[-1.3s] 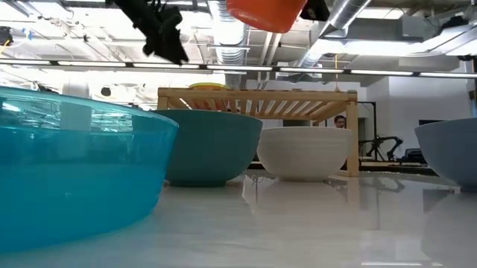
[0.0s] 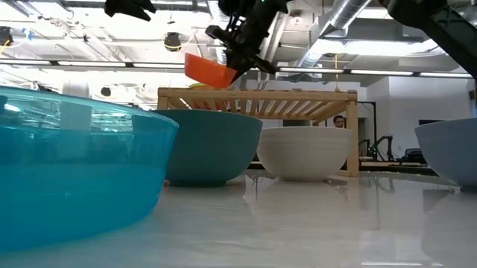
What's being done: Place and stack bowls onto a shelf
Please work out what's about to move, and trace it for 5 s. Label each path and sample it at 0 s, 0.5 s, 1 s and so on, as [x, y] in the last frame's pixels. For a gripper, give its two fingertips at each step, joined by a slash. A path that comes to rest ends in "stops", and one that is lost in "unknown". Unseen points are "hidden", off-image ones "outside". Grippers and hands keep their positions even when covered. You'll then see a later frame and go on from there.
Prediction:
orange translucent bowl: [210, 71] [207, 74] [204, 76] [201, 79] [201, 79] [201, 79] [201, 79] [201, 79] [201, 79] hidden [201, 79]
turquoise translucent bowl: [63, 167] [63, 167] [63, 167] [63, 167] [63, 167] [81, 141] [123, 160] [132, 155] [129, 167] [127, 161] [123, 153]
robot's left gripper: [150, 21]/[155, 14] [149, 21]/[154, 15] [149, 22]/[154, 16] [148, 14]/[152, 5] [147, 13]/[150, 1] stops
robot's right gripper: [226, 85]/[226, 85] [213, 92]/[213, 93] [212, 76]/[222, 83] outside/[246, 5] outside/[237, 17] [119, 115]/[184, 144] [170, 62]/[222, 90] [208, 114]/[255, 127] [220, 119]/[262, 129] [221, 178]/[257, 181] [230, 121]/[231, 122]

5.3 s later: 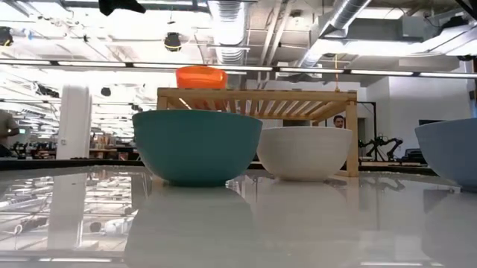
turquoise translucent bowl: hidden hidden [207, 48] [204, 61] [202, 74] [202, 74] [202, 74] [202, 74] [202, 74] [202, 75] [209, 70]
robot's left gripper: [146, 12]/[148, 0] [144, 14]/[147, 3] [142, 17]/[146, 7] [142, 18]/[145, 8] [142, 18]/[146, 8] [140, 21]/[145, 12] stops
robot's right gripper: outside [221, 35]/[222, 35] [225, 62]/[225, 62] [219, 71]/[220, 72] [217, 61]/[228, 70] [216, 44]/[220, 48] [221, 58]/[222, 60] [216, 66]/[217, 67] [222, 52]/[225, 55] [219, 77]/[230, 85] [222, 86]/[223, 87]

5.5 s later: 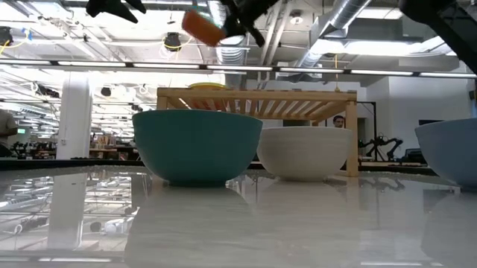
orange translucent bowl: [203, 29] [220, 50] [218, 67] [217, 71] [215, 74] [215, 78] [216, 85] [216, 89] stops
turquoise translucent bowl: [204, 26] [221, 47] [220, 64] [218, 68] [216, 71] [215, 75] [216, 83] [216, 86] stops
robot's left gripper: [138, 22]/[145, 14] [138, 22]/[145, 15] [141, 27]/[149, 20] [148, 34]/[156, 27] [145, 34]/[154, 27] [145, 34]/[154, 28] [145, 34]/[154, 28] [145, 34]/[154, 28] [144, 34]/[153, 28] [145, 34]/[153, 28] [149, 32]/[156, 25]
robot's right gripper: [216, 38]/[216, 39] [233, 57]/[233, 58] [230, 72]/[230, 73] [229, 71]/[230, 71] [223, 78]/[224, 79] [227, 84]/[228, 84] [223, 81]/[228, 85] [222, 51]/[227, 56] [219, 80]/[219, 80] [242, 31]/[243, 33] [316, 45]/[324, 52]

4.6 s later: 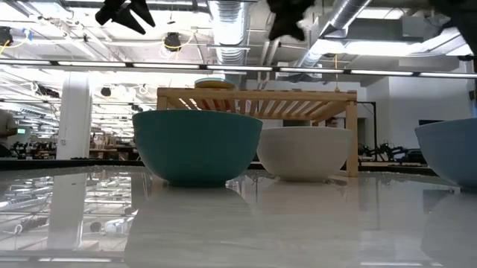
grey-blue bowl: [467, 152] [467, 152] [467, 152] [465, 152] [462, 152] [407, 84] [339, 47] [312, 52] [307, 59] [302, 65] [299, 70]
robot's left gripper: [146, 34]/[154, 28] [150, 31]/[156, 24] [150, 32]/[157, 25] [153, 34]/[159, 27] [155, 39]/[161, 32] [154, 39]/[160, 32] [155, 38]/[161, 32] [153, 40]/[159, 34] stops
robot's right gripper: [260, 37]/[262, 39] [332, 55]/[343, 63] [411, 76]/[435, 82] [440, 119]/[466, 120] [465, 163]/[471, 162] [401, 75]/[402, 75] [320, 35]/[320, 35] [315, 65]/[315, 66] [314, 64]/[313, 64] [314, 68]/[314, 68] [310, 81]/[310, 81]

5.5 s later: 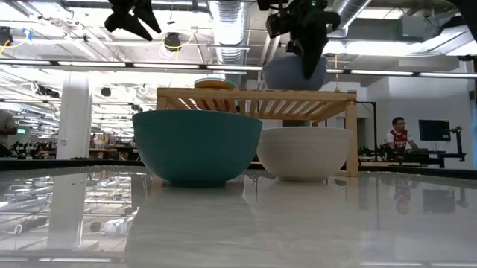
pink bowl: hidden hidden hidden hidden hidden hidden hidden hidden [343, 28] [315, 24] [298, 45]
robot's right gripper: [311, 80]/[309, 81] [308, 69]/[303, 73] [302, 14]/[311, 27] outside/[451, 12] outside outside outside [469, 55]/[470, 55] outside outside [306, 32]/[306, 32]

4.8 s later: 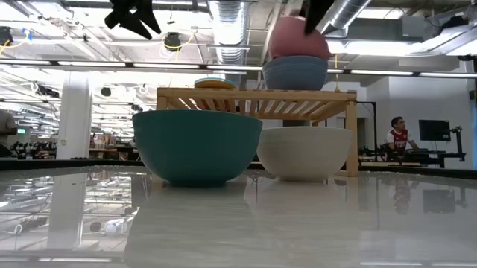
pink bowl: [299, 44] [296, 48] [293, 51] [292, 54] [292, 56] [293, 57] [293, 58] stops
robot's right gripper: [311, 33]/[310, 33] [306, 33]/[306, 34] [304, 48]/[303, 48] [304, 48]/[303, 49] [305, 48]/[303, 51] [299, 8]/[302, 12] [280, 48]/[280, 48] [279, 28]/[279, 28] [272, 45]/[273, 45] [267, 30]/[267, 30] [271, 53]/[271, 53]

